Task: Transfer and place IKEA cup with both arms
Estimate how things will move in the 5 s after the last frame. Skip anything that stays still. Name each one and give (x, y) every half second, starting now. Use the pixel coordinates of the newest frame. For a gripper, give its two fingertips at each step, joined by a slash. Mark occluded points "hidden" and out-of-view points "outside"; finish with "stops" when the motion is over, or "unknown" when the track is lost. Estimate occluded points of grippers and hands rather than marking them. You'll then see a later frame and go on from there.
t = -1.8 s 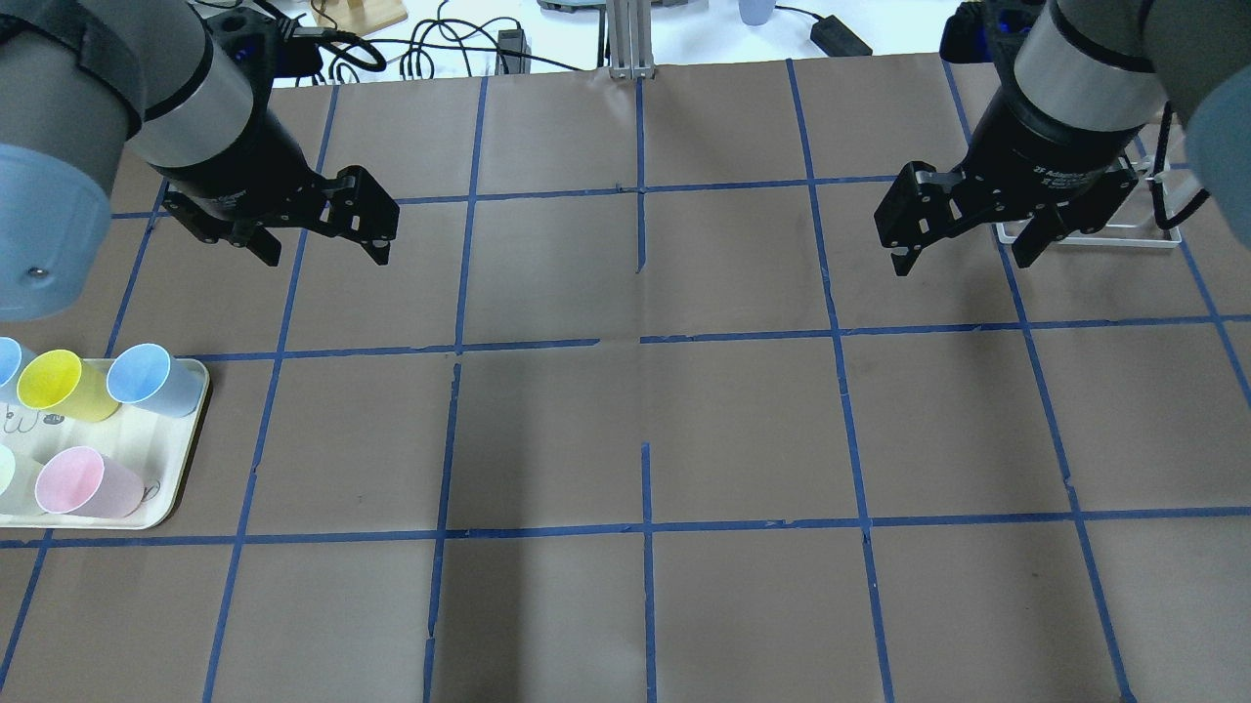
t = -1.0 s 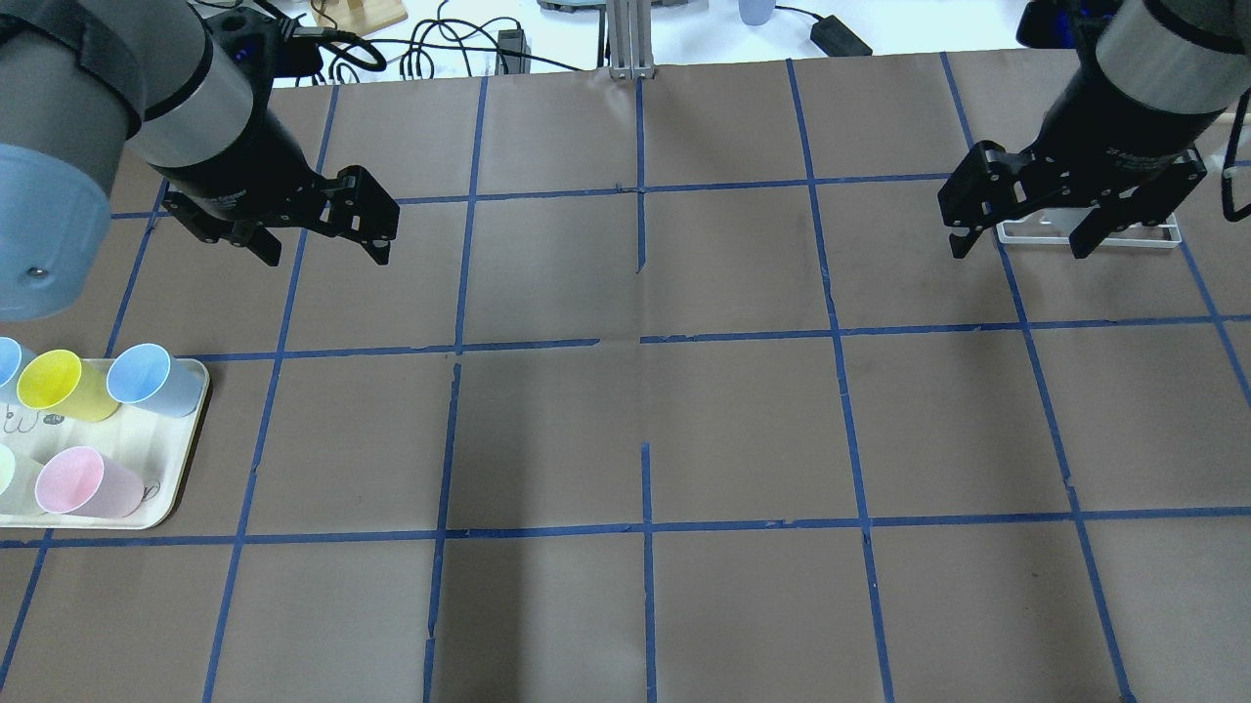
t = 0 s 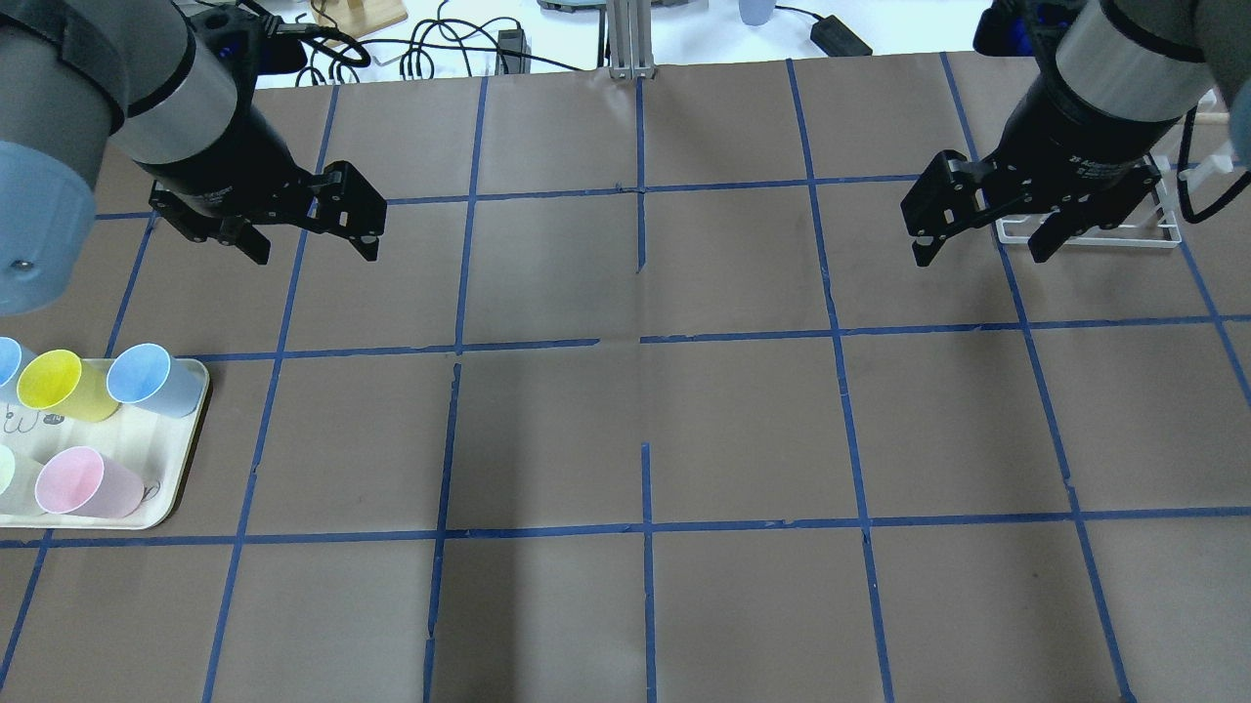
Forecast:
white cup: hidden (1085, 197) (1085, 197) (1085, 197) (1085, 197) (1085, 197) (1085, 197) (1085, 197) (1086, 194) (1101, 187) (1126, 177)
robot's right gripper: (927, 255)/(1034, 251) (1021, 216)/(1119, 199) (1088, 179)/(1171, 152) (1105, 171)/(1176, 141) (1090, 178)/(1155, 148) (1081, 186)/(1144, 158) (1073, 194)/(1135, 167) (1075, 196)/(1129, 172) (1083, 190)/(1128, 169) (1098, 184)/(1146, 161) (1125, 173)/(1177, 148)

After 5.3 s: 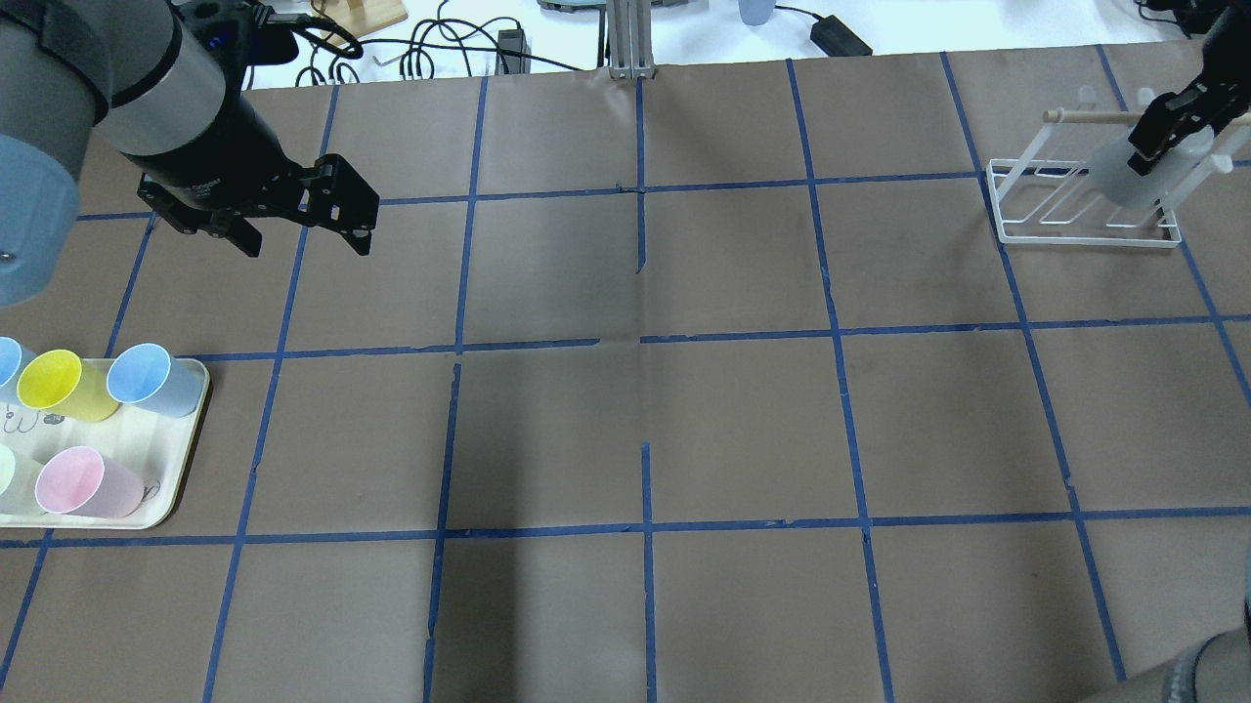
white cup: (1144, 168) (1053, 156) (939, 135) (822, 114) (729, 103) (679, 111) (656, 142) (631, 168) (613, 182) (595, 193) (588, 196)
robot's left gripper: (261, 249)/(362, 247) (263, 239)/(361, 247) (254, 231)/(347, 242) (255, 223)/(334, 215) (303, 243)/(354, 211) (373, 246)/(394, 191) (447, 238)/(451, 159) (481, 229)/(485, 141) (513, 206)/(523, 115) (552, 206)/(563, 117) (560, 200)/(568, 110)
robot's right gripper: (1143, 163)/(1197, 137) (1063, 153)/(1110, 137) (900, 132)/(928, 151) (790, 84)/(803, 141) (720, 69)/(732, 136) (686, 88)/(698, 157) (662, 128)/(674, 195) (640, 145)/(654, 213) (622, 157)/(637, 225) (600, 171)/(618, 239) (596, 172)/(615, 240)

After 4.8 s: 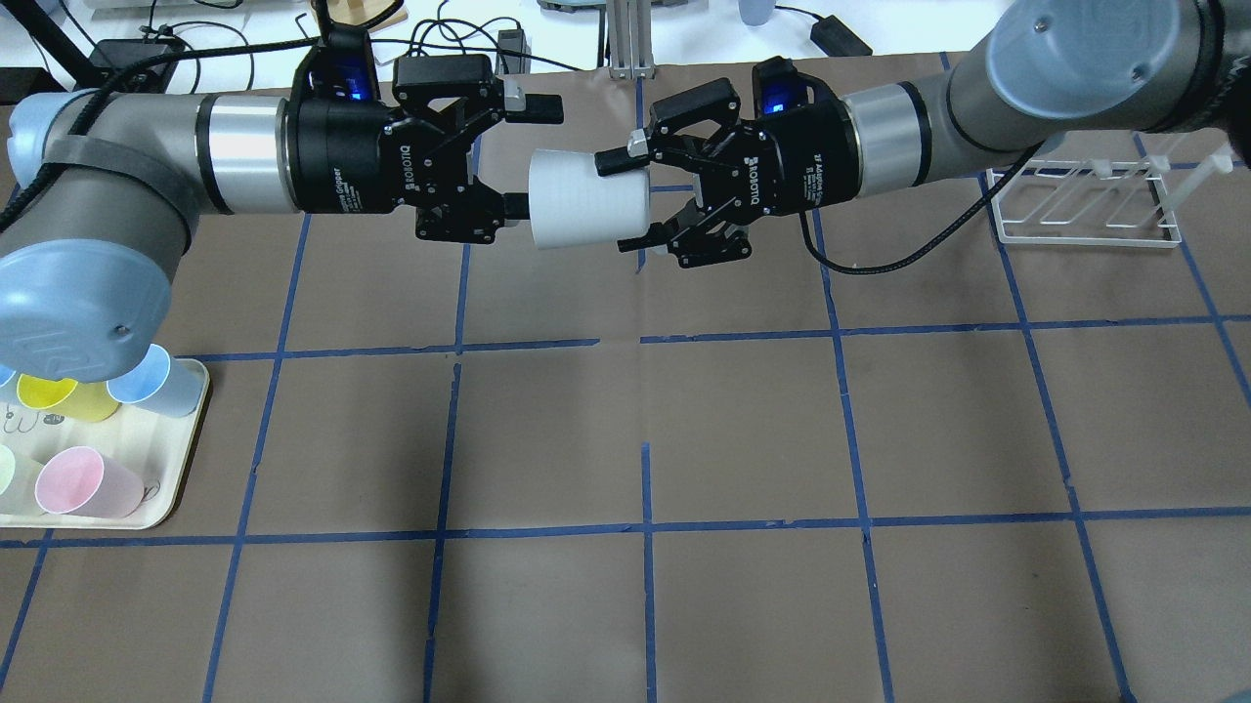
white cup: (588, 197) (588, 196) (588, 191) (588, 193) (588, 193) (588, 195) (586, 194) (582, 192) (526, 227) (404, 245) hidden
robot's left gripper: (557, 202)/(566, 113) (569, 200)/(578, 117) (575, 193)/(582, 129) (580, 183)/(585, 139) (584, 177)/(587, 146) (585, 170)/(587, 153) (586, 164)/(587, 157) (584, 159)/(584, 154) (536, 199)/(538, 195) (422, 225)/(425, 224) (250, 263)/(254, 263)
robot's right gripper: (597, 173)/(616, 241) (597, 170)/(615, 239) (596, 166)/(615, 236) (597, 164)/(616, 234) (597, 164)/(616, 234) (596, 164)/(615, 235) (606, 148)/(630, 243) (661, 130)/(680, 227) (777, 138)/(799, 231) (838, 161)/(897, 229) (903, 209)/(998, 240)

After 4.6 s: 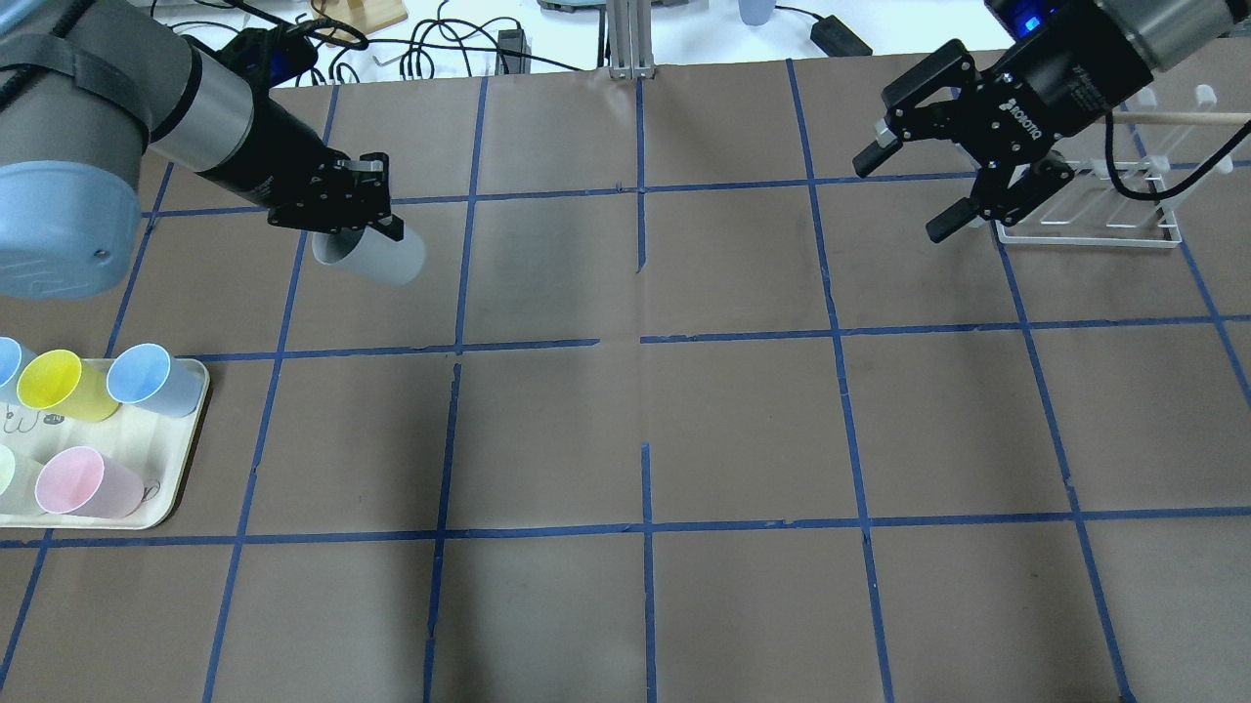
pale green cup: (8, 480) (8, 480) (8, 480) (8, 480) (8, 480) (8, 480) (11, 472) (27, 469) stops
robot's left gripper: (389, 236)/(393, 235) (193, 277)/(197, 277) (3, 346)/(7, 347) outside outside outside outside outside outside outside outside/(1, 382)
robot's right gripper: (861, 176)/(930, 234) (901, 217)/(1003, 241) (883, 244)/(990, 252) (888, 241)/(996, 247) (891, 240)/(1000, 246) (891, 239)/(1000, 245) (891, 242)/(1000, 247) (892, 239)/(1001, 244) (894, 237)/(1006, 242) (891, 248)/(1003, 254) (889, 250)/(1000, 255)

